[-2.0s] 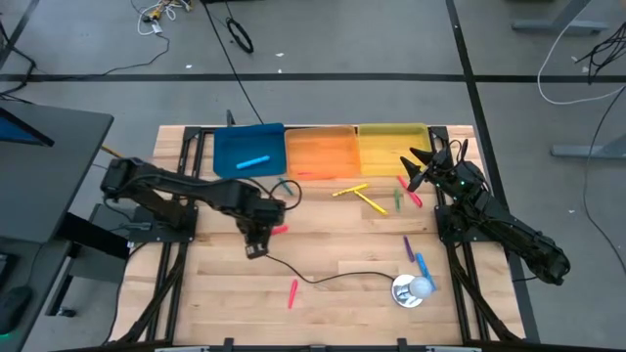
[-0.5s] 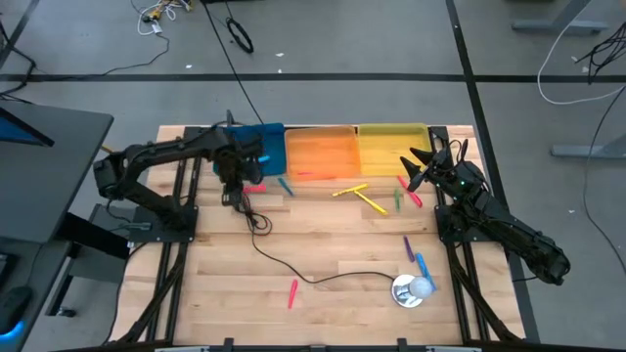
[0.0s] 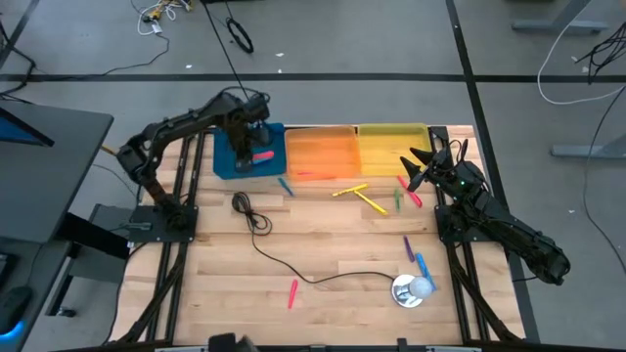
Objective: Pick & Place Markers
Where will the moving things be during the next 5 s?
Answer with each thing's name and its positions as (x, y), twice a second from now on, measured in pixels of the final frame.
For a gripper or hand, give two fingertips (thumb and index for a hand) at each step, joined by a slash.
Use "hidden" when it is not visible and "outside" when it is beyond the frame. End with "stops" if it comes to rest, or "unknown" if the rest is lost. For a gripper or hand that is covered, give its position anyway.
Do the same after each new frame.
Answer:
pink marker: (256, 157) (253, 141) (251, 139) (253, 145) (254, 154) stops
hand on the left: outside (206, 333)/(180, 330) (213, 330)/(184, 328) (225, 318)/(201, 315) (228, 321)/(202, 320) (228, 322)/(202, 321) (223, 323)/(199, 322) (201, 343)/(176, 342) outside outside outside
robot's left gripper: (247, 159)/(248, 163) (244, 144)/(245, 147) (243, 141)/(243, 144) (246, 146)/(247, 149) (245, 157)/(246, 160) (247, 155)/(248, 163) (245, 150)/(247, 163) (252, 134)/(256, 148) (268, 135)/(273, 150) (276, 151)/(279, 169) (259, 148)/(266, 164)

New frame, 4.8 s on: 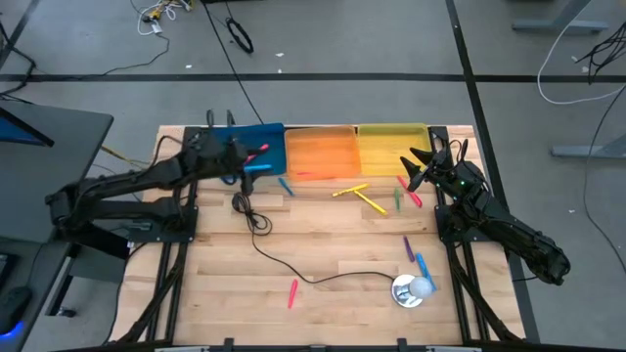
robot's left gripper: (267, 151)/(273, 168) (250, 155)/(257, 171) (246, 167)/(250, 183) (240, 169)/(245, 185) stops
robot's right gripper: (401, 157)/(409, 149) (401, 157)/(409, 149) (401, 157)/(409, 149) (401, 157)/(409, 149) (401, 157)/(409, 149) (401, 157)/(409, 149) (401, 156)/(410, 148) (404, 153)/(412, 147) (406, 149)/(416, 148) (412, 155)/(425, 156) (403, 181)/(416, 182)

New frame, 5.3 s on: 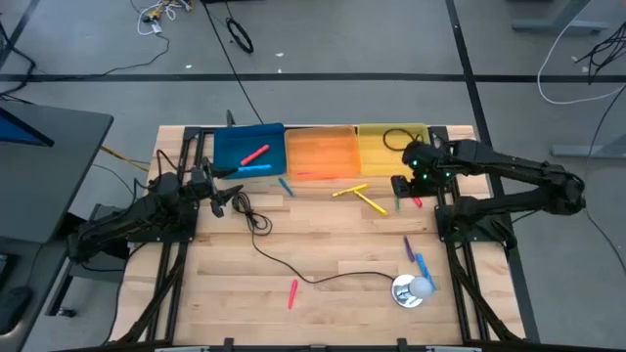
robot's right gripper: (398, 197)/(411, 197) (403, 222)/(418, 221) (421, 240)/(437, 238) (428, 253)/(444, 251) (424, 263)/(439, 260) (424, 269)/(438, 265) (421, 271)/(435, 267) (419, 273)/(432, 270) (425, 272)/(427, 272) (425, 270)/(426, 269) (426, 261)/(428, 261)

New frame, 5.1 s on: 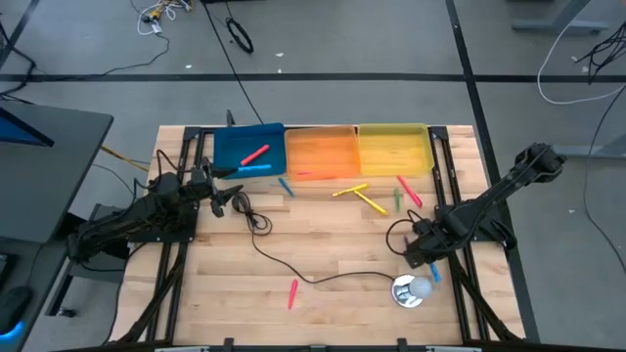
blue marker: (431, 264) (413, 245) (384, 222) (342, 200) (306, 180) (298, 168) (303, 154) (305, 159) (304, 159) (303, 162) (304, 164)
robot's left gripper: (239, 170)/(243, 186) (239, 170)/(243, 185) (239, 170)/(243, 186) (239, 170)/(243, 185) (239, 170)/(243, 186) (239, 170)/(243, 186) (239, 170)/(243, 185) (239, 170)/(243, 185) (239, 177)/(237, 194) (252, 157)/(249, 173) (286, 160)/(283, 179)
robot's right gripper: (426, 260)/(428, 259) (420, 248)/(421, 247) (376, 216)/(378, 215) (330, 192)/(331, 191) (302, 177)/(302, 176) (296, 165)/(296, 164) (301, 153)/(302, 151) (304, 158)/(304, 156) (301, 157)/(302, 155) (301, 161)/(302, 159) (302, 164)/(302, 162)

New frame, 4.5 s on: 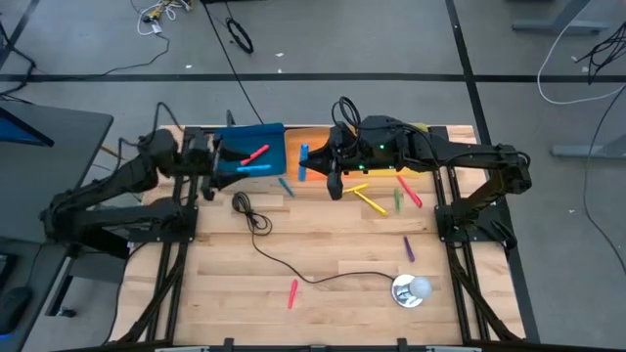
blue marker: (303, 162) (304, 164) (304, 166) (304, 167) (302, 167) (285, 163) (255, 166) (245, 165) (242, 148) (245, 139) (250, 146)
robot's left gripper: (252, 157)/(249, 173) (286, 160)/(283, 179) (307, 165)/(303, 185) (310, 169)/(309, 177) (309, 171)/(309, 176) (287, 165)/(287, 170) (245, 174)/(246, 179) (234, 169)/(234, 174) (233, 145)/(233, 149) (235, 138)/(235, 141) (242, 148)/(243, 152)
robot's right gripper: (301, 161)/(302, 159) (302, 164)/(302, 162) (302, 164)/(302, 162) (302, 166)/(302, 164) (302, 168)/(303, 161) (315, 168)/(316, 154) stops

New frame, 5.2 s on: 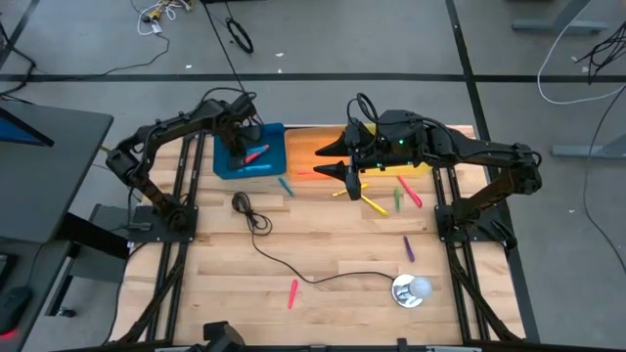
blue marker: (251, 152) (246, 163) (246, 165) (246, 165) (246, 165) (246, 165) (246, 165) (246, 165) (246, 165) (246, 165) hidden
robot's left gripper: (244, 153)/(244, 157) (241, 168)/(241, 171) (241, 165)/(242, 175) (248, 158)/(250, 168) (255, 144)/(258, 154) (253, 137)/(255, 150) (259, 140)/(258, 156) (274, 159)/(271, 177) (274, 168)/(270, 187) (274, 171)/(269, 189) (275, 165)/(275, 176)

